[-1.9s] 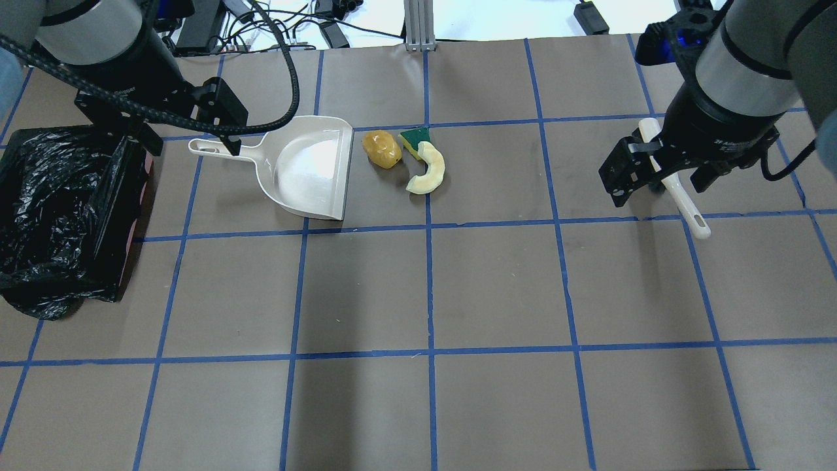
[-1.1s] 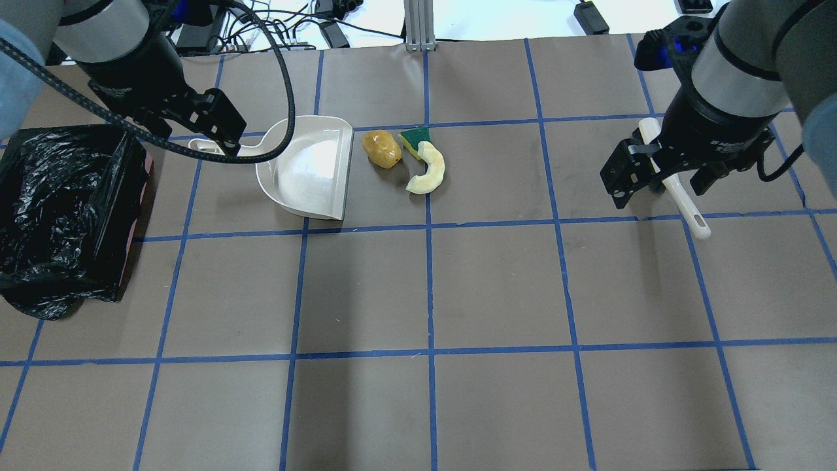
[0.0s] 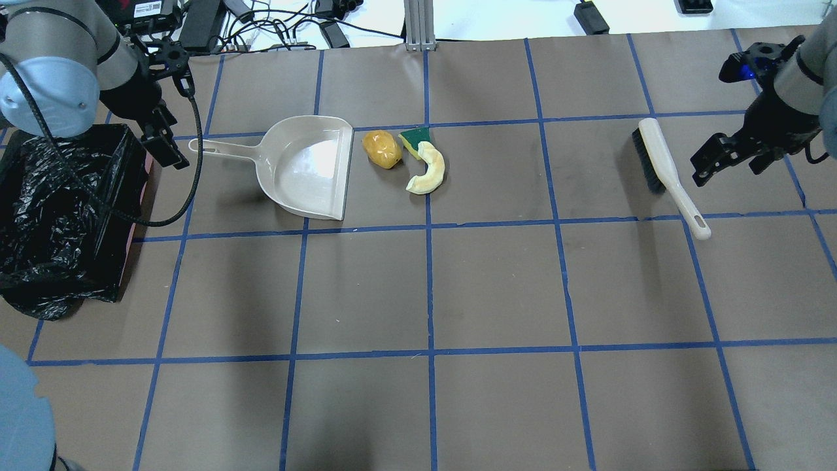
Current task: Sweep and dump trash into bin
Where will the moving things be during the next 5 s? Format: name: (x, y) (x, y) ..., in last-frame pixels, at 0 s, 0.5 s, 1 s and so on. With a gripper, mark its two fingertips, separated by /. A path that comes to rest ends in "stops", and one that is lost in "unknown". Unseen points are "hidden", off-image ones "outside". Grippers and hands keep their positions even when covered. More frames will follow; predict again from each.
white brush with black bristles: (666, 171) (666, 171) (666, 171) (666, 171) (666, 171) (665, 172) (663, 175) (648, 159) (593, 154) (536, 158) (517, 160)
robot's left gripper: (171, 127)/(183, 166) (191, 131)/(196, 168) (207, 132)/(205, 169) (226, 128)/(223, 165) (227, 129)/(224, 166) (222, 135)/(219, 171) (223, 143)/(221, 170) (223, 149)/(222, 163) stops
robot's right gripper: (697, 181)/(751, 170) (684, 194)/(732, 186) (673, 203)/(721, 197) (666, 210)/(712, 204) (666, 212)/(706, 207) (671, 212)/(696, 209) (678, 214)/(691, 213) (668, 199)/(681, 198) (597, 192)/(611, 191) (534, 196)/(547, 197) (495, 200)/(509, 201)

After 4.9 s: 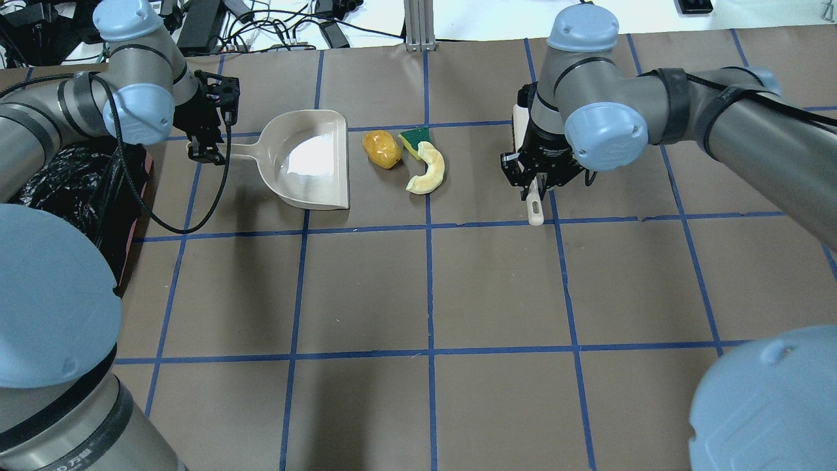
white brush with black bristles: (526, 160) (495, 163) (466, 165) (431, 165) (393, 164) (362, 165) (343, 171) (319, 179) (297, 181) (291, 174) (324, 160)
orange-yellow potato-like lump: (382, 149) (382, 149) (382, 149) (378, 147) (356, 140) (329, 134) (310, 137) (298, 140) hidden hidden hidden
pale yellow curved piece: (429, 169) (429, 169) (428, 169) (410, 168) hidden hidden (310, 167) (303, 167) hidden hidden hidden
robot's right gripper: (503, 198)/(517, 199) (474, 203)/(488, 204) (450, 202)/(463, 204) (416, 203)/(429, 206) (380, 197)/(392, 201) (350, 199)/(362, 204) (325, 204)/(337, 209) (299, 214)/(311, 219) (274, 213)/(286, 220) (267, 206)/(279, 213) (293, 189)/(306, 196)

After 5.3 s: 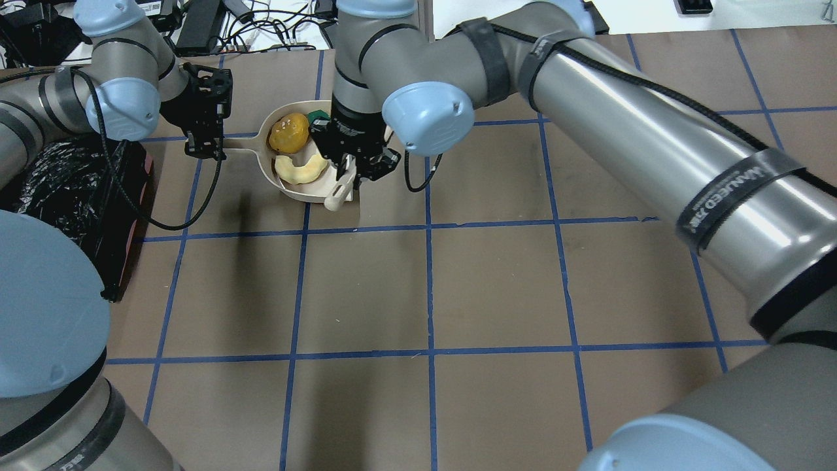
white dustpan: (294, 149) (267, 140) (172, 146) (77, 159) (23, 183) (3, 196) (5, 199) (5, 195) (4, 188) stops
white brush with black bristles: (360, 149) (480, 130) (578, 140) (655, 153) (664, 162) (671, 165) stops
orange-yellow potato-like lump: (289, 133) (258, 123) (167, 127) (72, 136) (18, 153) (2, 162) (0, 170) (0, 167) (5, 167) (38, 200) (76, 238)
green and yellow sponge: (323, 124) (295, 115) (206, 122) (115, 135) (58, 159) (31, 178) (16, 198) (12, 196) (16, 198) (39, 225) (51, 249)
pale yellow curved piece: (301, 171) (270, 162) (176, 169) (78, 183) (18, 205) (1, 213) hidden hidden hidden hidden (50, 259)
robot's left gripper: (223, 145)/(222, 159) (189, 136)/(188, 150) (92, 125)/(87, 140) outside outside outside outside outside outside outside outside
robot's right gripper: (342, 179)/(355, 185) (464, 165)/(480, 169) (591, 173)/(608, 174) (667, 195)/(683, 195) (669, 202)/(683, 202) (682, 205)/(695, 205) (685, 206)/(698, 206) (682, 208)/(696, 208) (680, 210)/(693, 210) (674, 203)/(705, 202) (681, 173)/(732, 172)

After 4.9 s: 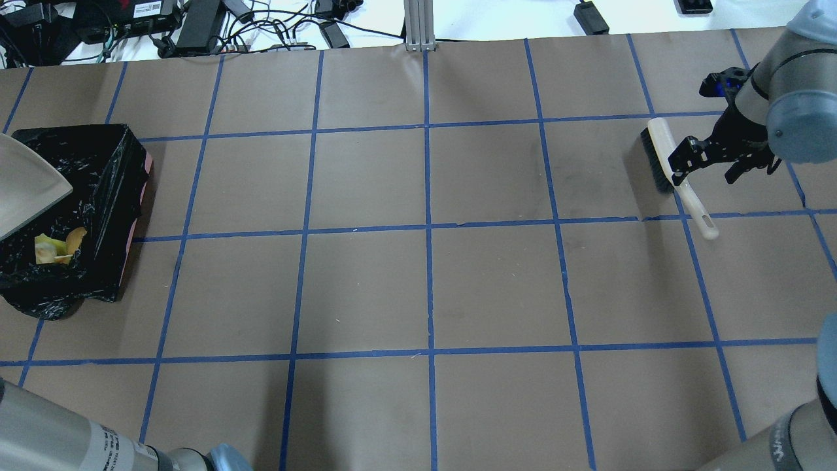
white dustpan: (5, 182) (6, 180) (19, 179) (75, 157) (168, 138) (220, 136) (276, 134) (292, 146) (298, 158) (298, 162) (297, 166)
robot's left gripper: outside outside outside outside (89, 105)/(80, 120) (173, 115)/(168, 129) (207, 129)/(205, 141) (220, 140)/(218, 153) (223, 147)/(221, 159) (223, 147)/(221, 165) (214, 105)/(210, 143)
robot's right gripper: (677, 181)/(725, 180) (694, 146)/(752, 146) (686, 135)/(754, 139) (614, 146)/(680, 148) (594, 155)/(661, 155) (580, 161)/(649, 160) (576, 160)/(645, 161) (576, 177)/(643, 173) (576, 173)/(642, 165) (577, 167)/(644, 160) (576, 162)/(643, 155)

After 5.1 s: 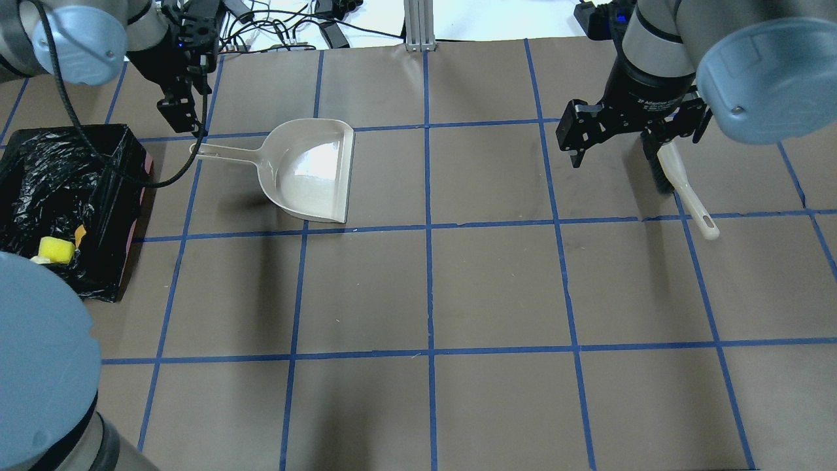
robot's left gripper: (206, 95)/(203, 135) (191, 79)/(200, 119) (181, 84)/(215, 113) (198, 99)/(249, 114) (184, 115)/(244, 119) (177, 132)/(240, 132) (180, 128)/(241, 129) stops

